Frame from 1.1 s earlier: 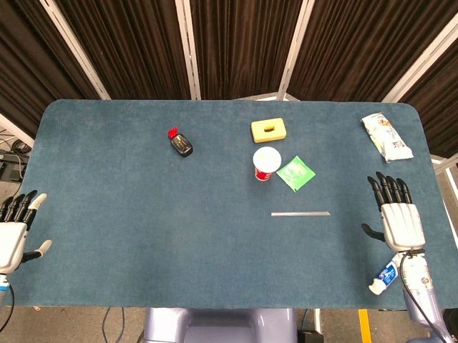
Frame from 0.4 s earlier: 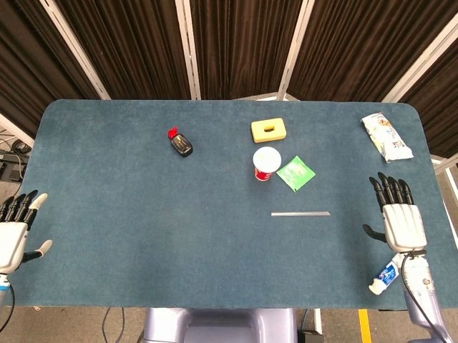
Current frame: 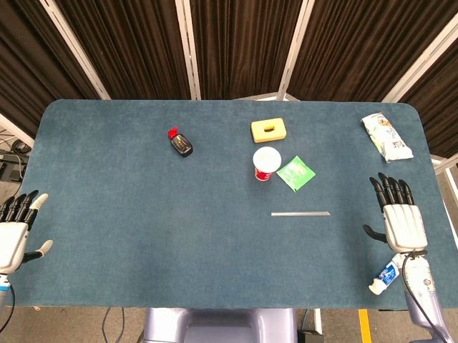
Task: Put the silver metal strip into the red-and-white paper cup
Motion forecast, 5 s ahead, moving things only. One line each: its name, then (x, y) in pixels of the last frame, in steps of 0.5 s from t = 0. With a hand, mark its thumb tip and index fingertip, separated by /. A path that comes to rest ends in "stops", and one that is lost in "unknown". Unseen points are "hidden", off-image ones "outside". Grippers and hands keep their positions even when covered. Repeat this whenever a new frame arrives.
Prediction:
silver metal strip: (301, 214) (301, 214) (301, 214) (301, 214) (301, 214) (301, 214) (301, 214) (301, 215) (301, 217) (296, 212) (289, 181)
right robot hand: (364, 226)/(371, 178) (338, 215)/(339, 180) (301, 210)/(300, 189) (287, 213)/(286, 195) (284, 214)/(284, 199) (283, 214)/(283, 206) (287, 215)/(286, 210) (288, 216)/(288, 212) (289, 217)/(289, 213) (285, 212)/(286, 207) (281, 181)/(284, 175)

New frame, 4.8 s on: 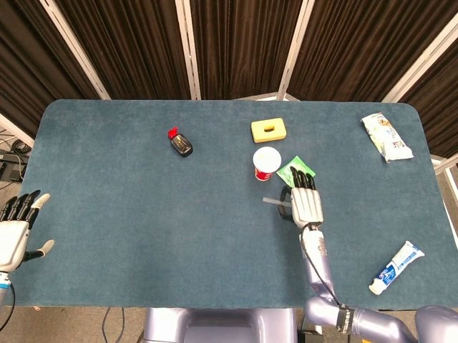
silver metal strip: (291, 205) (286, 154) (273, 131) (264, 116) (273, 126) (273, 132) (272, 134) (272, 137) (262, 157) (261, 161) (261, 161)
right robot hand: (281, 205)/(282, 200) (282, 153)/(286, 147) (272, 127)/(277, 123) (266, 109)/(272, 107) (273, 119)/(278, 117) (276, 124)/(281, 121) (273, 126)/(278, 124) (274, 129)/(278, 127) (268, 135)/(274, 128) (272, 137)/(280, 125) (299, 148)/(315, 116)

